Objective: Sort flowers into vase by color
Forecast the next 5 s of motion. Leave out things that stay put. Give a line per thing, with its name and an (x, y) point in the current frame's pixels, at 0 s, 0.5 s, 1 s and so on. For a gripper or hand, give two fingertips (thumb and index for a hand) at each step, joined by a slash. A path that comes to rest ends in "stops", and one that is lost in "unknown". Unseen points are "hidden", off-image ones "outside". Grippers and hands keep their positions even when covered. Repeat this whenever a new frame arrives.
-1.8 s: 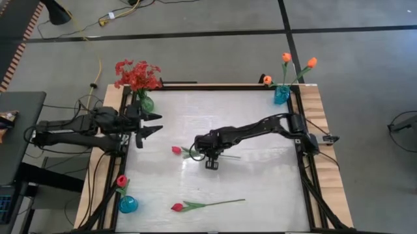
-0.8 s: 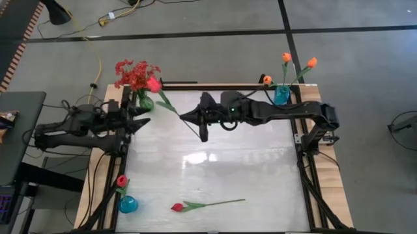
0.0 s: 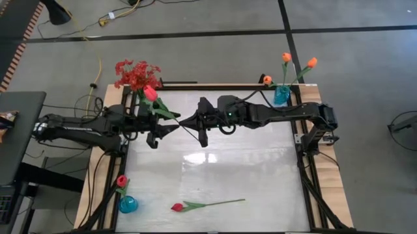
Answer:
red tulip: (166, 112) (166, 111) (166, 112) (149, 120) (131, 131) (110, 149) (100, 161) (102, 163) (108, 163) (110, 165) (113, 168)
robot's left gripper: (180, 116)/(179, 125) (179, 117)/(178, 122) (179, 120)/(179, 120) (173, 120)/(173, 120) (142, 141)/(142, 141) (118, 159)/(118, 159) (103, 170)/(103, 170) (103, 170)/(103, 170) (107, 172)/(107, 172) (110, 174)/(110, 174) (113, 178)/(113, 178)
robot's right gripper: (179, 124)/(180, 124) (179, 123)/(179, 123) (179, 126)/(179, 124) (179, 130)/(180, 121) (179, 130)/(180, 119) (178, 126)/(180, 118) (177, 129)/(181, 121) (177, 136)/(180, 128) (178, 133)/(181, 126) stops

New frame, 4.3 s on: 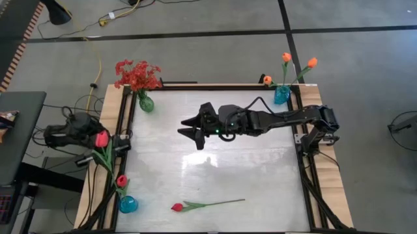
red tulip: (109, 163) (112, 167) (114, 171) (115, 174) (115, 176) (116, 178) (119, 182) (124, 181) (126, 178) stops
robot's left gripper: (111, 173)/(111, 173) (111, 178)/(111, 178) (114, 178)/(114, 178) (116, 183)/(116, 183) (118, 184)/(118, 184) (115, 185)/(115, 185) (117, 191)/(117, 191) (122, 189)/(119, 190) (123, 188)/(117, 191) (114, 191)/(108, 193) (115, 181)/(111, 184)
robot's right gripper: (178, 131)/(181, 123) (178, 132)/(182, 124) (178, 133)/(182, 126) (178, 134)/(182, 127) (178, 134)/(182, 127) (178, 133)/(182, 127) (178, 133)/(182, 126) (178, 131)/(182, 125) (178, 133)/(181, 126) (179, 137)/(181, 129) (193, 168)/(193, 157)

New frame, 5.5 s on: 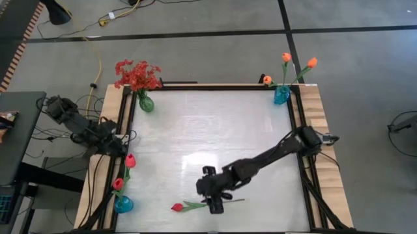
red tulip: (201, 205) (201, 205) (196, 190) (189, 164) (174, 131) (162, 110) (161, 119) (161, 120) (161, 120) (159, 120) (115, 126)
robot's left gripper: (121, 154)/(119, 158) (124, 145)/(122, 150) (125, 143)/(123, 148) (127, 139)/(125, 144) (122, 117)/(119, 123) (139, 118)/(137, 125) (162, 114)/(161, 129) (169, 119)/(167, 134) (168, 120)/(168, 127) (166, 122)/(166, 123) (134, 132)/(133, 133)
robot's right gripper: (201, 202)/(200, 190) (208, 213)/(206, 201) (210, 205)/(210, 203) (206, 196)/(206, 196) (186, 144)/(186, 144) (168, 118)/(168, 118) (168, 128)/(168, 128) (168, 130)/(168, 130) (168, 130)/(168, 130) (167, 135)/(168, 129) (170, 143)/(170, 131)

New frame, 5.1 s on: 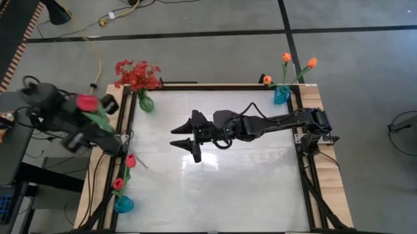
red tulip: (106, 127) (57, 140) (89, 164) (101, 168) (113, 171) (114, 176) (115, 178) (113, 181) (113, 181) (117, 179) (118, 176)
robot's left gripper: (123, 134)/(122, 135) (66, 147)/(65, 148) (88, 167)/(87, 168) (102, 173)/(101, 173) (110, 175)/(109, 176) (113, 179)/(112, 179) (113, 181)/(113, 181) (110, 184)/(109, 184) (110, 184)/(109, 184) (112, 184)/(112, 184) (117, 182)/(113, 183)

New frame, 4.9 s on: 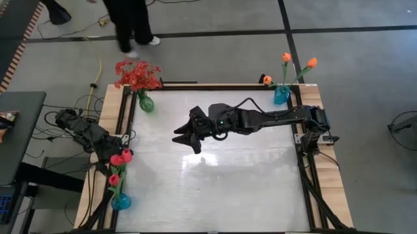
red tulip: (118, 177) (119, 174) (120, 171) (124, 168) (127, 166) stops
passerby's hand: (95, 1)/(92, 3) (149, 14)/(145, 17) (195, 19)/(192, 22) (230, 16)/(227, 20) (267, 13)/(264, 16) (314, 4)/(311, 6) outside outside outside outside outside
robot's left gripper: (116, 182)/(113, 183) (118, 181)/(110, 184) (119, 177)/(111, 181) (121, 169)/(115, 173) (121, 169)/(116, 175) (119, 145)/(116, 151) (127, 113)/(127, 122) (132, 109)/(132, 117) (138, 108)/(139, 116) (150, 99)/(151, 106) (136, 97)/(137, 102)
robot's right gripper: (172, 139)/(174, 132) (173, 141)/(174, 134) (173, 142)/(174, 135) (173, 143)/(174, 136) (173, 145)/(174, 137) (174, 137)/(175, 130) (188, 119)/(191, 111) (204, 119)/(205, 110) (216, 108)/(217, 104) (217, 109)/(217, 109) (225, 110)/(225, 109)

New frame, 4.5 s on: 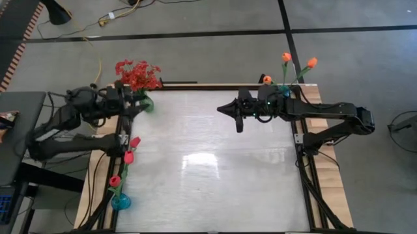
robot's left gripper: (150, 99)/(151, 106) (136, 97)/(137, 102) (151, 106)/(151, 108) (159, 114)/(159, 114) (162, 117)/(162, 117) stops
robot's right gripper: (217, 109)/(217, 109) (225, 110)/(225, 109) (232, 116)/(232, 116) (241, 121)/(241, 120) (247, 118)/(247, 117) (251, 119)/(251, 119) (254, 119)/(254, 119) (259, 124)/(259, 124) stops

